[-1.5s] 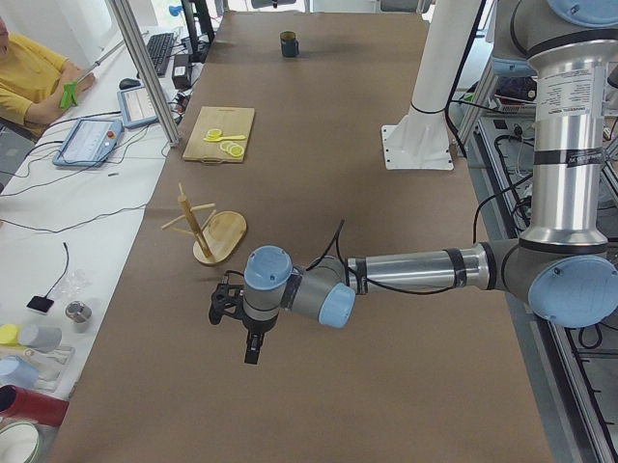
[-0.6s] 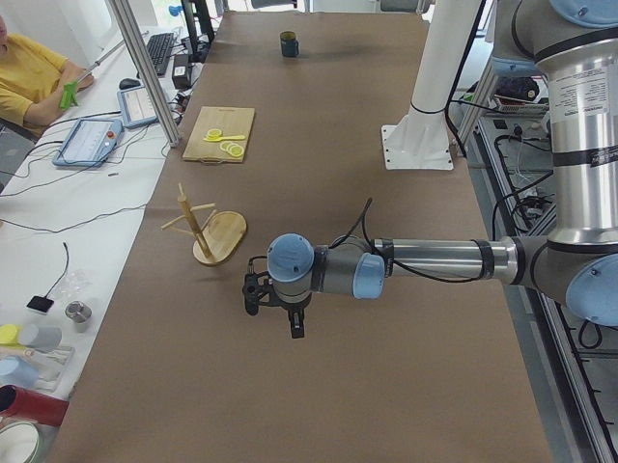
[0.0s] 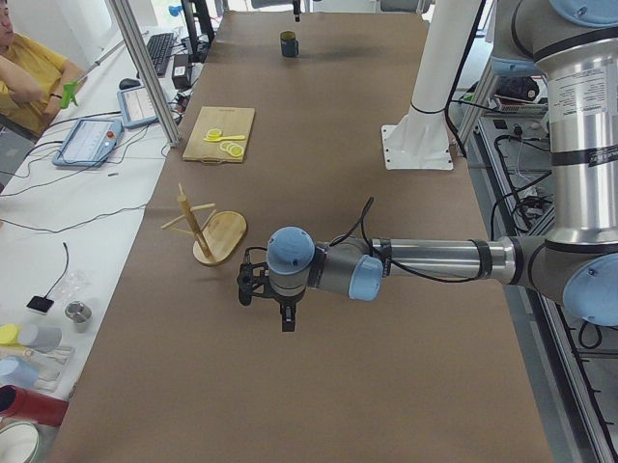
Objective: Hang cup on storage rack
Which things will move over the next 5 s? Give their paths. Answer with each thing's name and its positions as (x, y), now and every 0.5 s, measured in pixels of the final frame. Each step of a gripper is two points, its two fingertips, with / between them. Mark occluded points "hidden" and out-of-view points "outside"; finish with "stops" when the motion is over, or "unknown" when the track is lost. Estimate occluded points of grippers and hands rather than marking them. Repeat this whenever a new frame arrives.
dark blue mug with yellow interior: (289, 44) (289, 44) (289, 44) (286, 49) (283, 55) (280, 61) (295, 88) (310, 116) (312, 125) (315, 134) (316, 139)
robot's left gripper: (287, 322)/(287, 288) (280, 318)/(283, 284) (278, 316)/(280, 282) (276, 311)/(278, 277) (277, 311)/(279, 277) (277, 311)/(279, 277) (275, 311)/(278, 277) (273, 308)/(276, 274) (271, 306)/(275, 272) (261, 297)/(270, 264) (252, 254)/(268, 227)
robot's right gripper: (299, 22)/(300, 14) (289, 28)/(290, 19) (286, 33)/(287, 24) (287, 40)/(288, 32) (285, 40)/(286, 39) (282, 54)/(282, 54) (292, 82)/(292, 82) (307, 109)/(307, 109) (312, 124)/(312, 123) (311, 132)/(311, 129) (306, 124)/(307, 113)

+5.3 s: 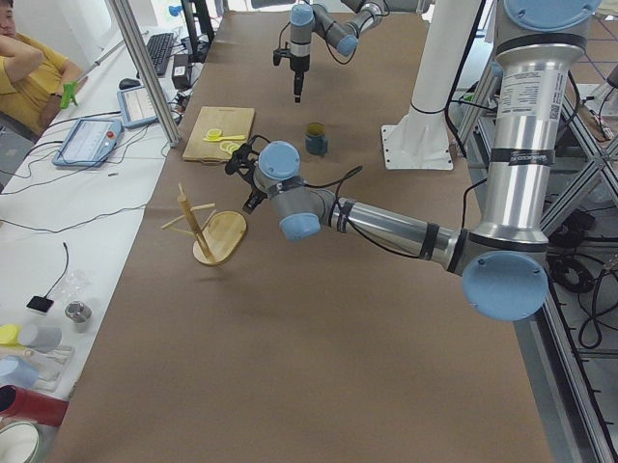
dark blue mug with yellow interior: (316, 139) (316, 139) (316, 139) (316, 139) (316, 139) (316, 139) (316, 139) (316, 139) (316, 139) (305, 134) (286, 127)
robot's left gripper: (251, 205)/(268, 182) (266, 153)/(283, 133) (286, 144)/(302, 126) (316, 151)/(330, 136) (324, 154)/(338, 140) (324, 155)/(338, 141) (324, 148)/(337, 136) (319, 147)/(331, 138) (317, 146)/(327, 139) (318, 141)/(322, 138) (302, 133)/(305, 130)
robot's right gripper: (296, 103)/(298, 93) (281, 78)/(282, 68) (269, 63)/(270, 52) (263, 60)/(263, 50) stops

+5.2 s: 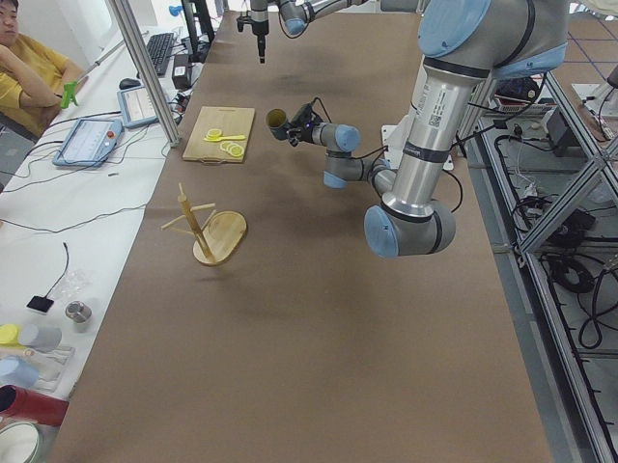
dark blue mug with yellow interior: (279, 124) (233, 135) (189, 146) (176, 146) (171, 151) (176, 164) (180, 176) (181, 183) (182, 190) (183, 195) (184, 195)
robot's left gripper: (286, 130)/(289, 126) (245, 132)/(246, 126) (203, 150)/(200, 145) (188, 151)/(183, 147) (183, 155)/(178, 152) (190, 167)/(185, 164) (194, 180)/(189, 178) (198, 187)/(193, 186) (204, 192)/(198, 191) (217, 192)/(198, 188) (227, 200)/(202, 187)

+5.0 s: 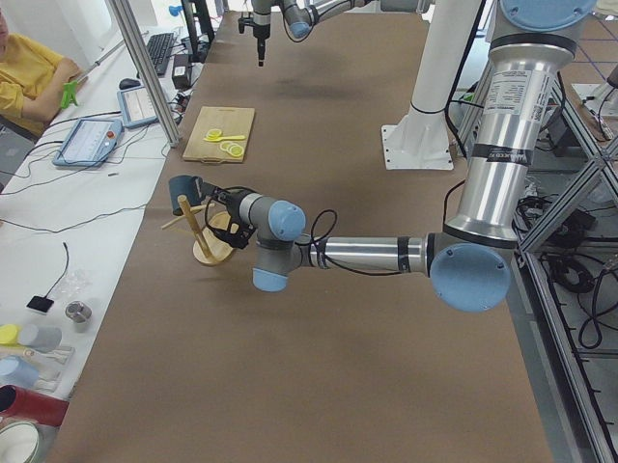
robot's left gripper: (229, 203)/(204, 189) (237, 238)/(221, 212) (213, 264)/(210, 231) (185, 290)/(196, 258) (200, 284)/(212, 254) (239, 294)/(250, 263) (264, 312)/(274, 281) (270, 327)/(281, 295) (270, 326)/(281, 294) (267, 321)/(278, 290) (264, 319)/(275, 288)
robot's right gripper: (261, 66)/(261, 56) (261, 66)/(261, 56) (259, 64)/(259, 54) (258, 62)/(258, 51) (257, 51)/(257, 40) (266, 27)/(266, 18) (281, 13)/(279, 4) (291, 13)/(289, 4) (297, 14)/(294, 5) stops

